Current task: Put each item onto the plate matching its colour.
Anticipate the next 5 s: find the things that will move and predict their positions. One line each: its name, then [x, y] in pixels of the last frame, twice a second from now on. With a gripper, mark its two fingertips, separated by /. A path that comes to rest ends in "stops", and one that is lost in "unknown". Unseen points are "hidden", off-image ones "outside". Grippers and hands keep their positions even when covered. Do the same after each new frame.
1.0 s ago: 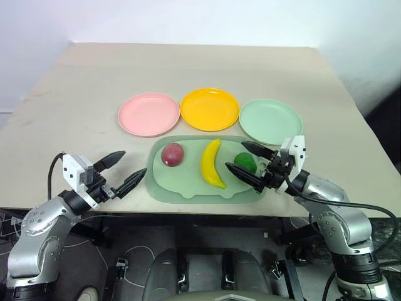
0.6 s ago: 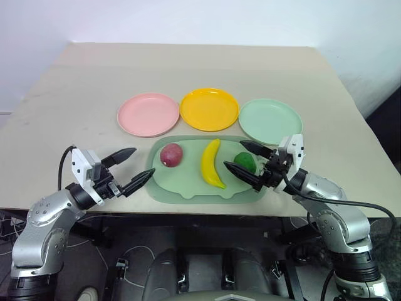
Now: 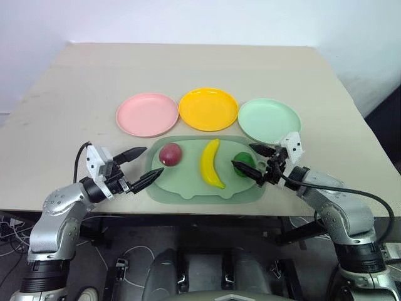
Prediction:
green lime: [245, 164] [244, 164] [250, 127] [258, 124] [263, 124] [262, 123] [261, 123] [261, 123] [261, 123] hidden hidden
yellow banana: [209, 164] [209, 164] [209, 164] [208, 164] [206, 164] [206, 164] [204, 164] [207, 142] [200, 108] [201, 103] [204, 111]
right gripper: [249, 145]/[231, 161] [249, 157]/[230, 170] [256, 121]/[236, 134] [260, 116]/[239, 129] [260, 114]/[237, 127] [219, 159]/[199, 167] [207, 171]/[190, 177] [214, 153]/[201, 161] [210, 120]/[198, 129] [208, 107]/[193, 115] [210, 104]/[191, 116]

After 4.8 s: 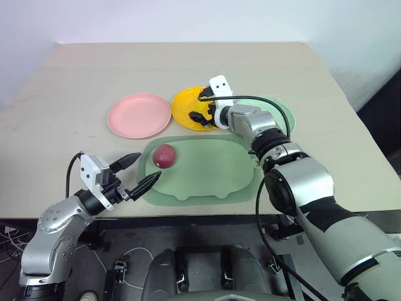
reddish-purple round fruit: [165, 156] [165, 156] [168, 155] [170, 154] [169, 152] [153, 132] [140, 119] [139, 120] [141, 123] stops
left gripper: [142, 154]/[162, 171] [145, 146]/[166, 165] [153, 135]/[175, 151] [155, 139]/[177, 150] [157, 144]/[179, 154] [141, 130]/[166, 135] [127, 118]/[152, 121] [125, 123]/[150, 128] [125, 137]/[147, 148] [129, 144]/[148, 161] [135, 142]/[155, 161]
right gripper: [209, 104]/[189, 114] [212, 104]/[194, 119] [221, 143]/[206, 164] [224, 142]/[209, 162] [230, 141]/[214, 159] [232, 141]/[216, 159] [232, 141]/[216, 158] [234, 140]/[216, 157] [235, 139]/[217, 156] [232, 138]/[216, 156] [231, 140]/[215, 158]

